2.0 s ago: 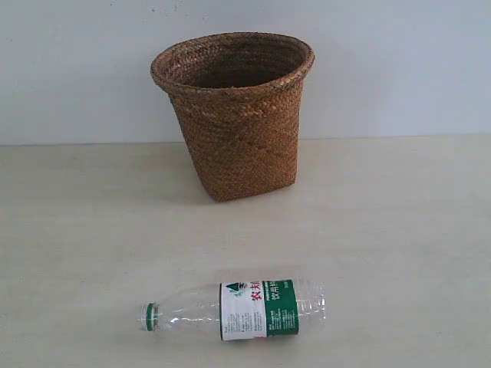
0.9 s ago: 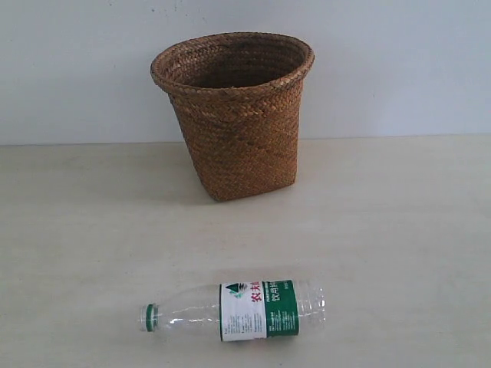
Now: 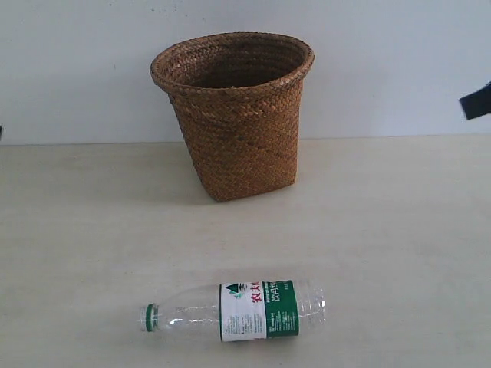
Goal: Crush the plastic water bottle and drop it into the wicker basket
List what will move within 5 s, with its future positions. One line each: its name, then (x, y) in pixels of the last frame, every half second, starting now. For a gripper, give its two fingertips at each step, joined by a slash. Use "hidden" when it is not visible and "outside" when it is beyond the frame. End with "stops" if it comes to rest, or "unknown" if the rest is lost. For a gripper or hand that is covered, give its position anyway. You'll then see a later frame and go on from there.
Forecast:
clear plastic water bottle: (237, 311) (237, 311) (238, 312) (239, 312) (245, 310) (252, 302) (252, 299) (252, 301) (252, 302) (252, 290) (252, 291)
robot's left gripper: outside (110, 231)/(112, 234) (162, 281)/(145, 329) (171, 286)/(159, 332) (180, 297)/(171, 338) (178, 305)/(175, 330) (177, 304)/(175, 329) stops
robot's right gripper: (488, 106)/(489, 106) (332, 205)/(333, 205) (300, 244)/(300, 244) (299, 242)/(299, 242) (298, 240)/(298, 240) (257, 272)/(257, 271) (231, 283)/(231, 282) (239, 303)/(239, 303) (248, 307)/(248, 307) (265, 241)/(265, 241) (283, 281)/(283, 281)

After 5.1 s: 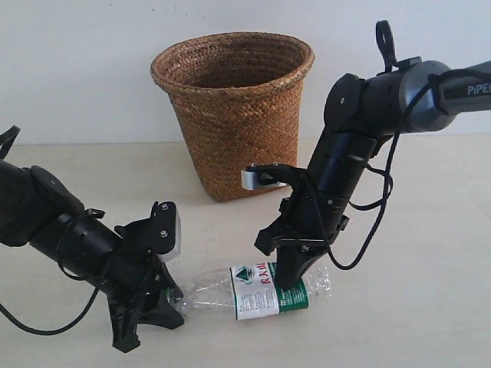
clear plastic water bottle: (252, 291) (248, 295) (248, 295) (249, 287) (270, 248) (278, 147) (260, 117) (240, 107) hidden hidden hidden
robot's left gripper: (177, 302)/(177, 325) (176, 300)/(176, 324) (177, 300)/(176, 324) (176, 299)/(176, 322) (194, 260)/(194, 285) (200, 197)/(202, 222) (161, 7)/(208, 53) (179, 20)/(185, 25) (120, 96)/(122, 98) (21, 132)/(24, 134) outside
robot's right gripper: (283, 283)/(283, 283) (285, 306)/(285, 306) (284, 306)/(284, 306) (283, 223)/(283, 223) (368, 160)/(368, 160) (439, 208)/(439, 208) (423, 198)/(423, 198) (419, 189)/(419, 189) (489, 196)/(489, 196) outside outside

